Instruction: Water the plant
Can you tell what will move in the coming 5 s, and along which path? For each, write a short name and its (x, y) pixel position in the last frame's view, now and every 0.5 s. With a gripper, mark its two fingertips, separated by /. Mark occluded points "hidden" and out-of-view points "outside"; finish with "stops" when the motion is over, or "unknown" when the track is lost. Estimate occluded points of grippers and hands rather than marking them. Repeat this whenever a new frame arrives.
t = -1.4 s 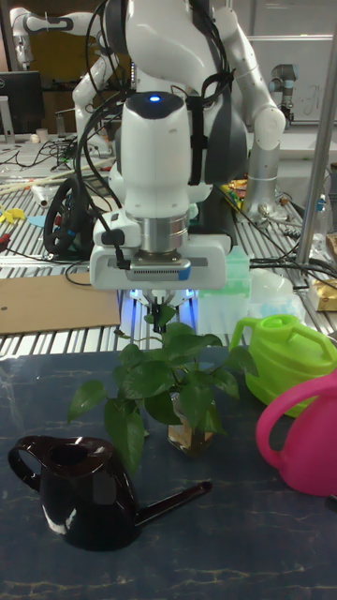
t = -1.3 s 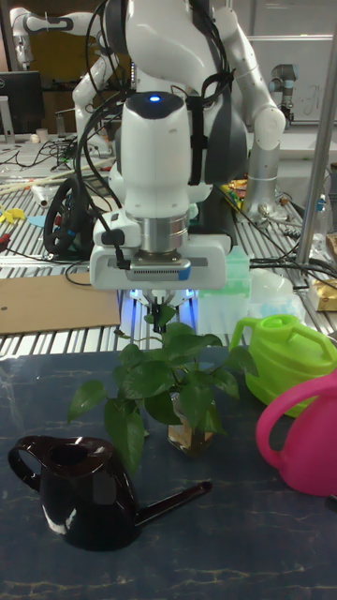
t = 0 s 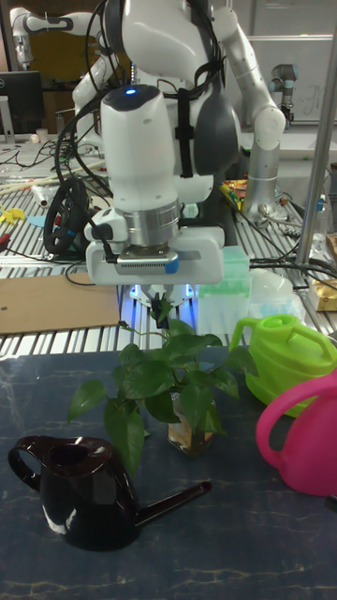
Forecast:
robot gripper: (160, 328)/(166, 327) (151, 327)/(174, 328) (143, 327)/(181, 328) (134, 326)/(189, 329) (132, 316)/(189, 319) (130, 306)/(189, 310) (128, 297)/(190, 301) (120, 300)/(181, 305) (112, 302)/(173, 309) (104, 305)/(165, 313) (100, 308)/(158, 319)

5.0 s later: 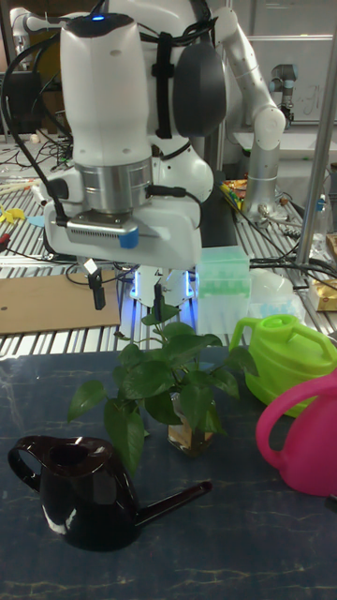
robot gripper: (100, 308)/(158, 319) (102, 306)/(156, 322) (105, 305)/(155, 325) (106, 304)/(151, 328) (104, 305)/(140, 333) (102, 306)/(129, 338) (85, 319)/(104, 354) (65, 334)/(72, 375) (53, 346)/(55, 388) (44, 356)/(42, 401) (35, 367)/(29, 413)

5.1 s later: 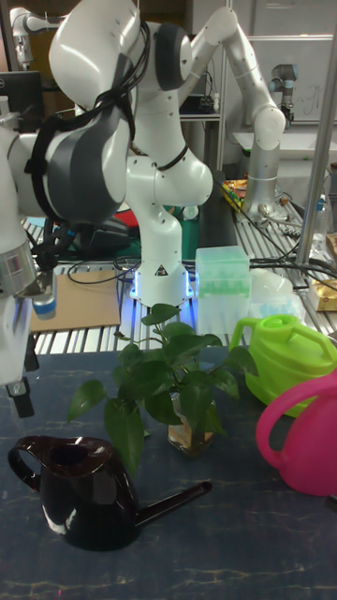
robot gripper: (33, 369)/(26, 415) (33, 374)/(25, 421) (33, 379)/(24, 426) (34, 383)/(24, 430) (36, 383)/(23, 433) (39, 387)/(24, 438) (41, 401)/(25, 453) (44, 415)/(28, 465) (46, 424)/(30, 472) (45, 428)/(31, 471) (44, 432)/(31, 470)

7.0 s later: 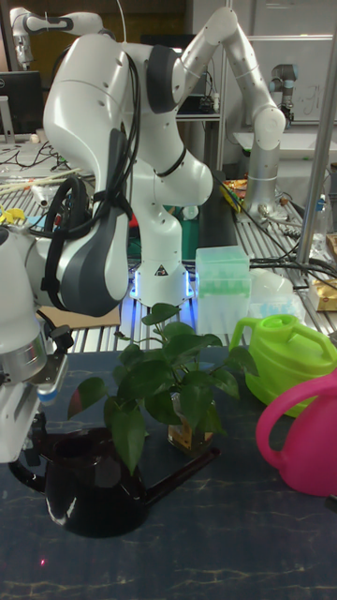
dark purple watering can: (96, 483) (82, 480) (72, 478) (63, 476) (54, 469) (45, 458) (45, 440) (49, 420) (50, 408) (51, 398) (52, 388)
robot gripper: (40, 447)/(33, 464) (35, 439)/(28, 457) (29, 435)/(22, 453) (24, 431)/(17, 449) (15, 423)/(10, 440) (4, 411)/(3, 428) (2, 391)/(0, 408) (4, 368)/(0, 385) (5, 355)/(0, 372) (5, 344)/(1, 361) (6, 334)/(1, 351)

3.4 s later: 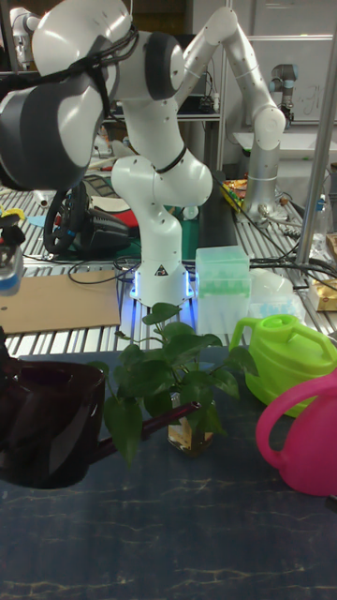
dark purple watering can: (49, 422) (50, 411) (51, 400) (52, 390) (52, 385) (51, 385) (50, 381) (47, 369) (41, 350) (33, 328) (25, 305)
robot gripper: (4, 371)/(0, 388) (5, 357)/(0, 374) (5, 346)/(0, 363) (6, 336)/(1, 353) (6, 330)/(2, 347) (6, 331)/(2, 348) (5, 326)/(2, 342) (1, 312)/(0, 328) (0, 290)/(0, 305) (0, 263)/(0, 276) (0, 235)/(0, 247)

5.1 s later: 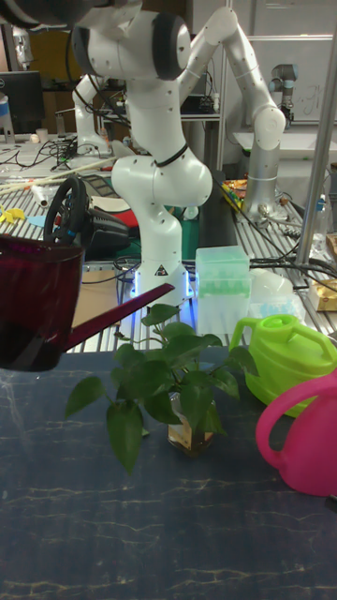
dark purple watering can: (24, 301) (29, 298) (33, 292) (37, 284) (39, 283) (43, 283) (47, 281) (45, 280) (43, 279) (47, 276) (51, 272)
robot gripper: (0, 230)/(0, 242) (0, 227)/(0, 238) (0, 220)/(0, 231) (0, 212)/(0, 223) (3, 212)/(0, 222) (8, 212)/(3, 222) (14, 210)/(7, 220) (15, 208)/(7, 216) (17, 206)/(9, 213) (25, 204)/(17, 210) (32, 202)/(24, 207)

